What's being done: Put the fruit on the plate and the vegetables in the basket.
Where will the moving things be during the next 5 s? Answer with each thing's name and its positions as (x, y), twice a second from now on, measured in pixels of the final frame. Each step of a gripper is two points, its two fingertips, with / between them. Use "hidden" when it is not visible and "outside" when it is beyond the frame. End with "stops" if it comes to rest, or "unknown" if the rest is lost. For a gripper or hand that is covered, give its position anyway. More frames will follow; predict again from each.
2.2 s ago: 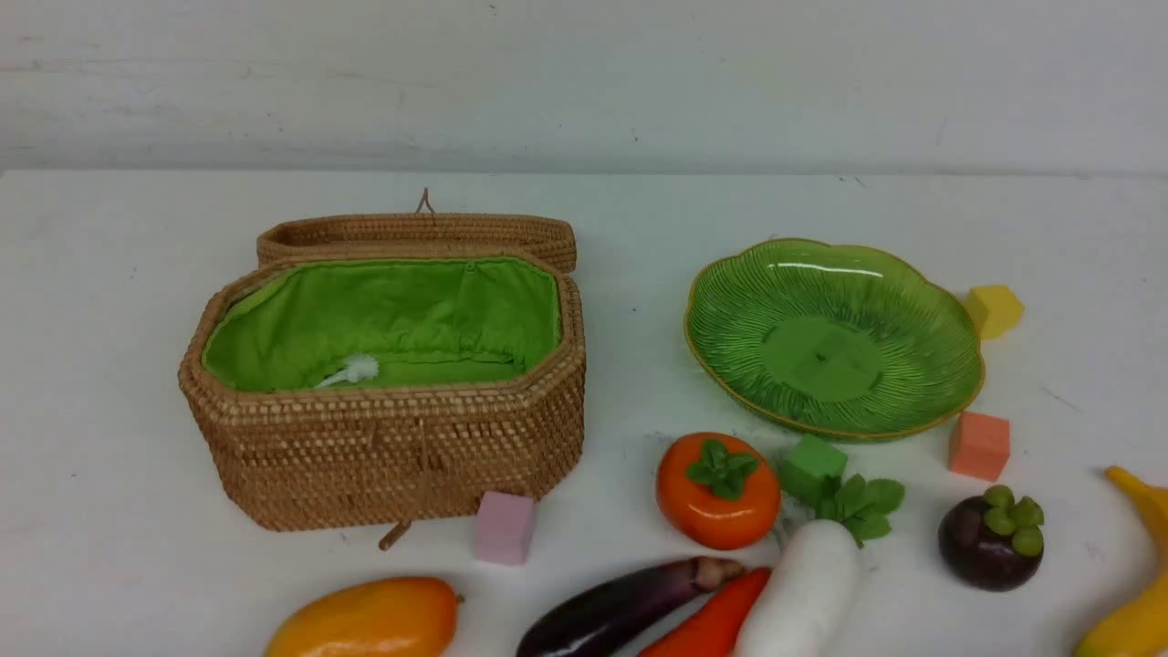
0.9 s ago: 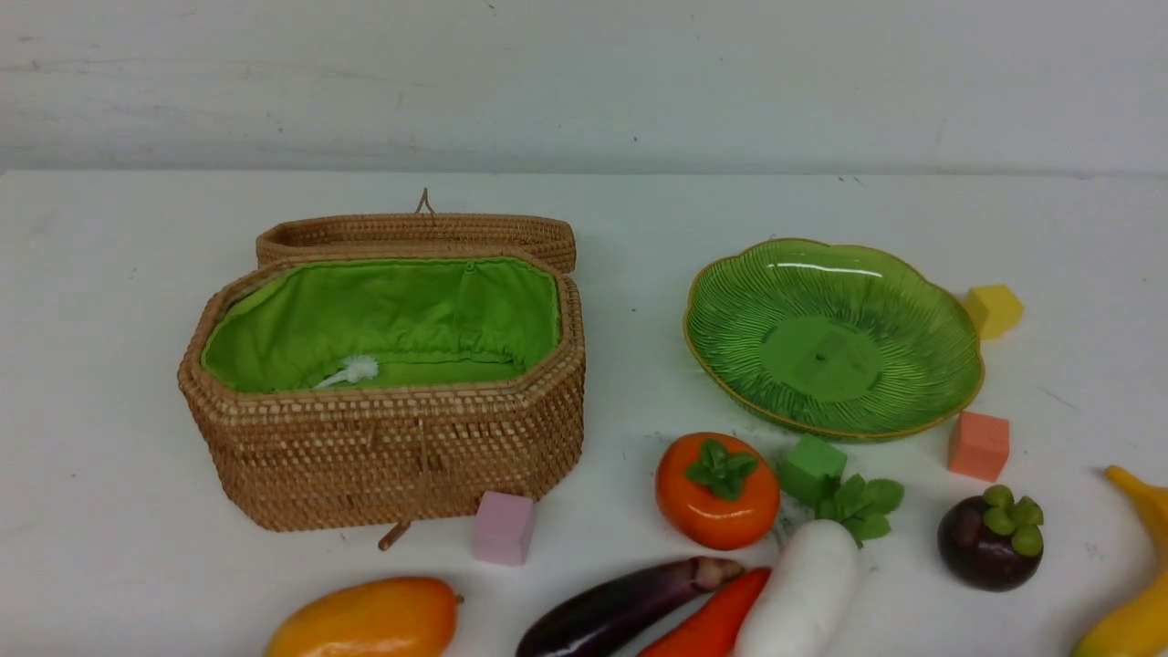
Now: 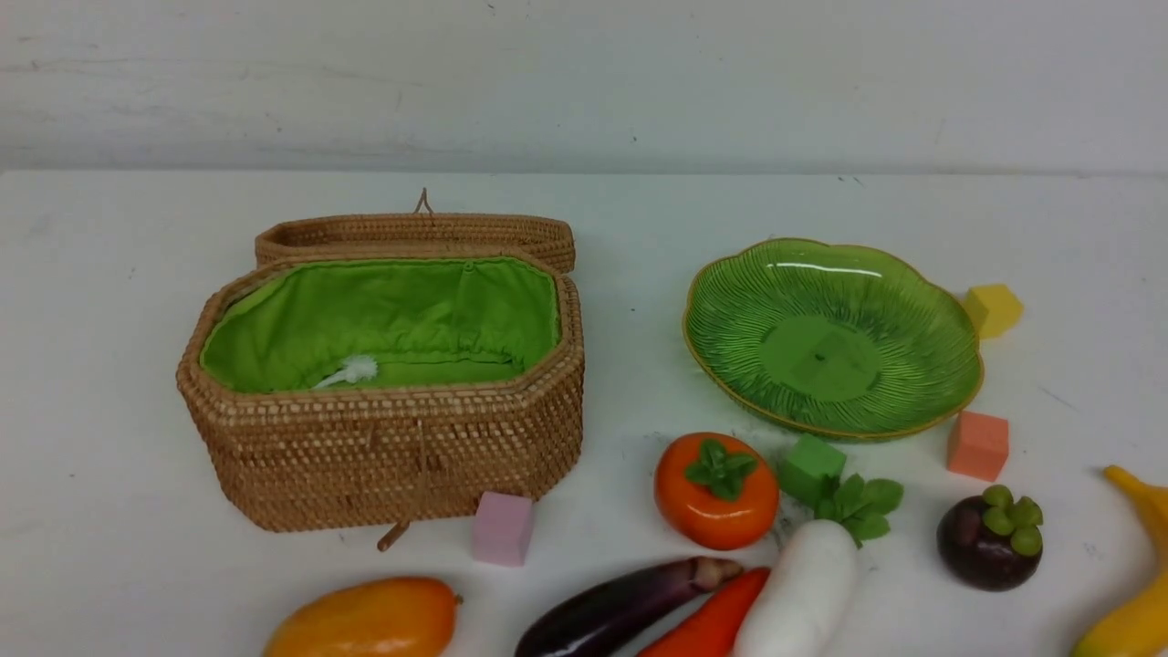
orange mango: (361, 626) (361, 626) (361, 626) (361, 626) (361, 626) (402, 589) (557, 429) (713, 270) (782, 231) (793, 273) (818, 308)
robot's left gripper: outside outside outside (291, 604)/(341, 630) (307, 540)/(376, 623) (345, 641)/outside (368, 599)/outside (670, 210)/(738, 243) (819, 317)/(894, 338) (761, 307)/(852, 308) (738, 320)/(827, 343)

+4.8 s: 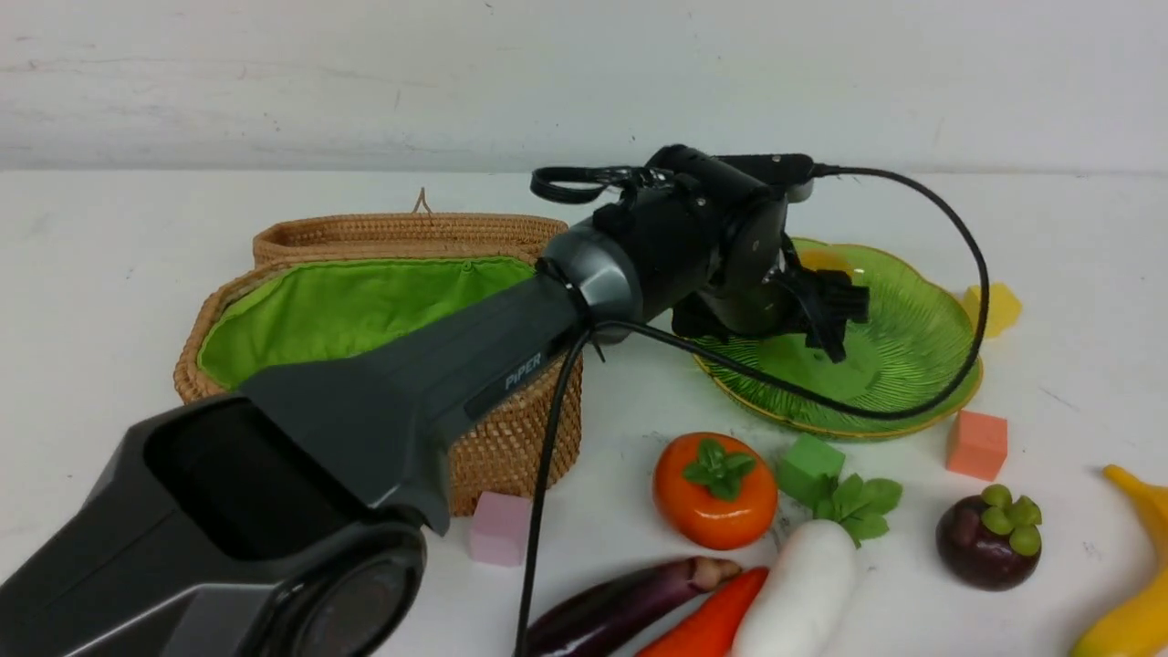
orange mango: (799, 297) (846, 323) (835, 324) (826, 319) stops
white radish with leaves: (808, 582) (808, 582) (808, 582) (808, 582) (817, 569) (828, 553) (623, 433) (364, 287) (341, 316) (412, 350) (412, 350)
robot's left gripper: (742, 326)/(833, 333) (706, 191)/(802, 217) (759, 443)/(849, 498) (779, 542)/(856, 602) (765, 565)/(845, 623) (786, 560)/(850, 613) (599, 258)/(675, 305) (258, 244)/(335, 264) (260, 244)/(364, 262) (451, 393)/(548, 410) (669, 610)/outside

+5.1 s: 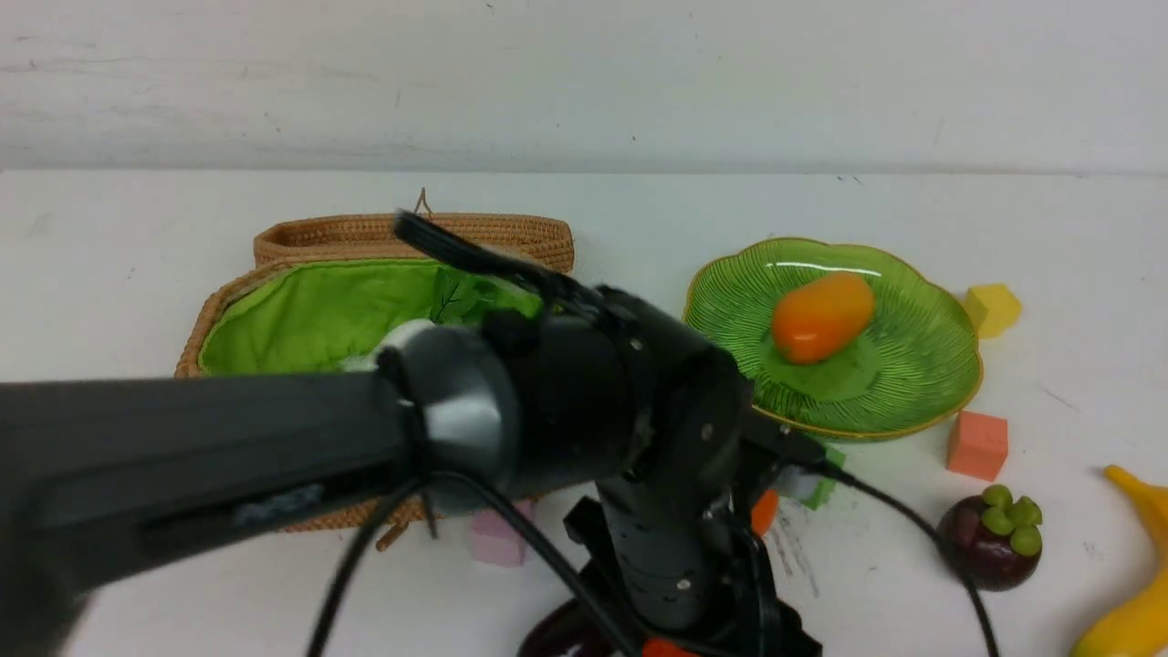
white radish with leaves: (412, 350) (412, 350) (412, 350) (414, 353) (423, 367) hidden hidden (423, 369) stops
orange carrot with leaves: (688, 633) (672, 556) (655, 478) (318, 234) (374, 345) hidden hidden (374, 345) stops
purple eggplant: (613, 608) (613, 608) (613, 608) (613, 608) (613, 608) (613, 608) (613, 549) (612, 450) (445, 174) (365, 237) hidden
robot's left gripper: (668, 628)/outside outside (616, 491)/(665, 541) (283, 228)/(329, 268) (312, 288)/(391, 352) (575, 530)/(644, 620) (596, 583)/outside (551, 623)/outside (341, 84)/(394, 147) (343, 279)/(387, 324) (283, 318)/(368, 378)

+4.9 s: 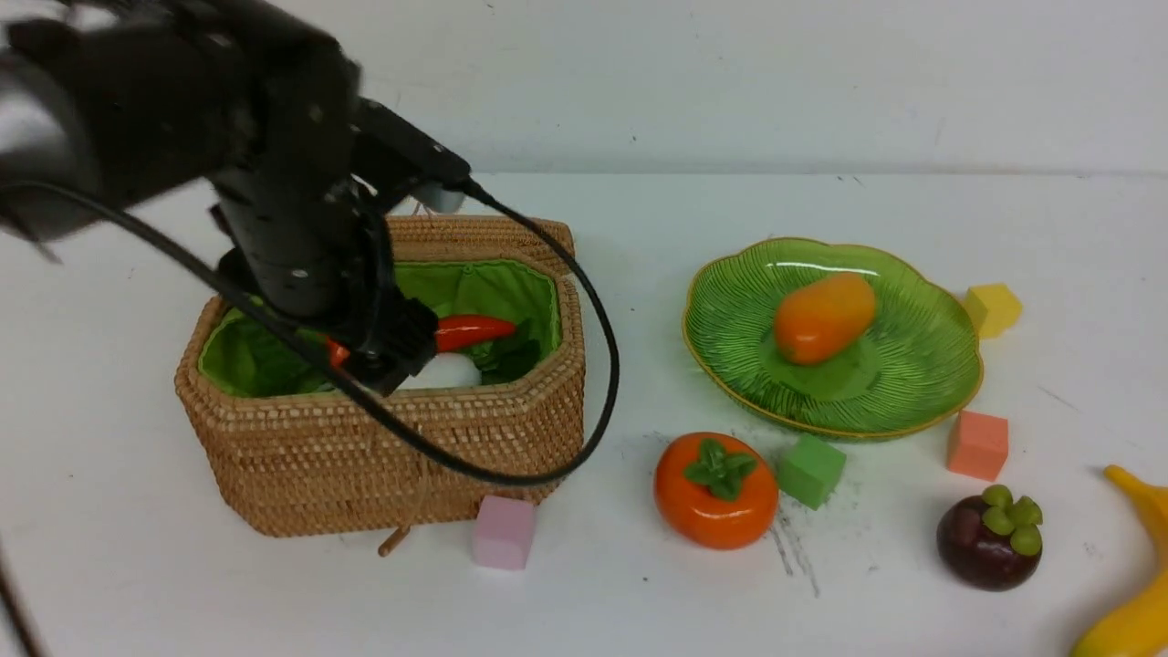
robot's left gripper: (314, 314)/(393, 378) (10, 397)/(51, 417) outside outside outside outside outside stops

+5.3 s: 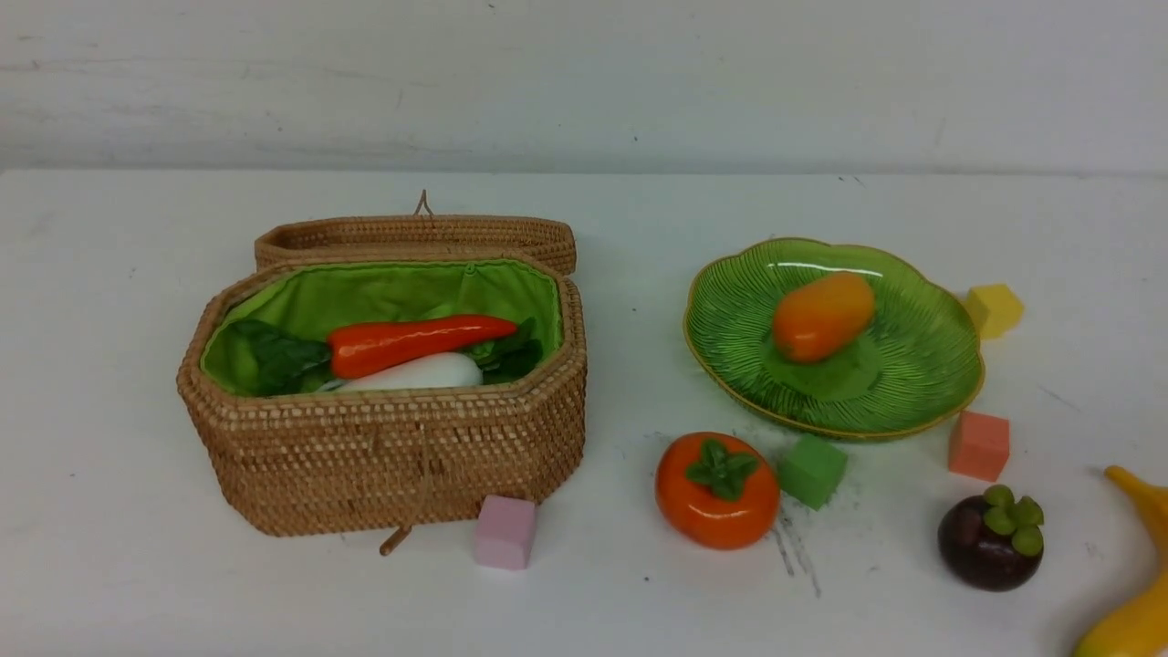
yellow banana: (1150, 580) (1149, 574) (1148, 568) (1098, 502) (973, 348) (910, 305) (887, 335) (869, 360) stops
dark purple mangosteen: (991, 538) (991, 538) (991, 538) (991, 538) (991, 538) (991, 538) (991, 538) (992, 506) (995, 347) (939, 240) (755, 283)
robot's right gripper: outside outside (1129, 600)/outside (1154, 410)/outside (913, 225)/(945, 254) (885, 320)/(929, 357) (961, 323)/(1051, 357) (963, 522)/(1058, 555) (946, 502)/(1036, 530) (875, 162)/(957, 179) (719, 299)/(781, 315)

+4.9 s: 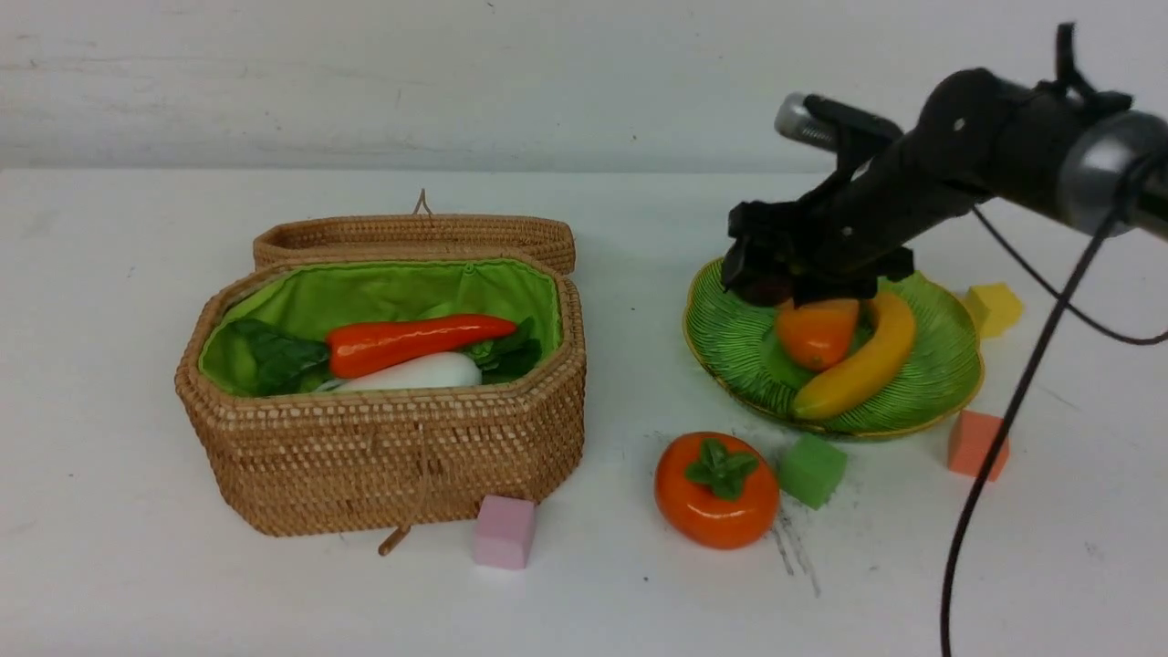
dark purple mangosteen: (761, 270) (758, 320) (775, 346) hidden hidden (790, 360) hidden hidden hidden hidden (790, 360)
orange persimmon: (717, 489) (717, 489) (717, 489) (704, 490) (694, 495) (664, 488) (653, 491) (648, 499) (706, 458) (818, 377) (885, 328)
robot's right gripper: (730, 274)/(794, 289) (720, 270)/(795, 290) (685, 387)/(771, 391) (693, 456)/(759, 461) (692, 469)/(743, 474) (752, 390)/(752, 390) (685, 444)/(739, 452) (639, 500)/(703, 517) (653, 470)/(714, 484) (854, 274)/(907, 305) (880, 323)/(934, 355)

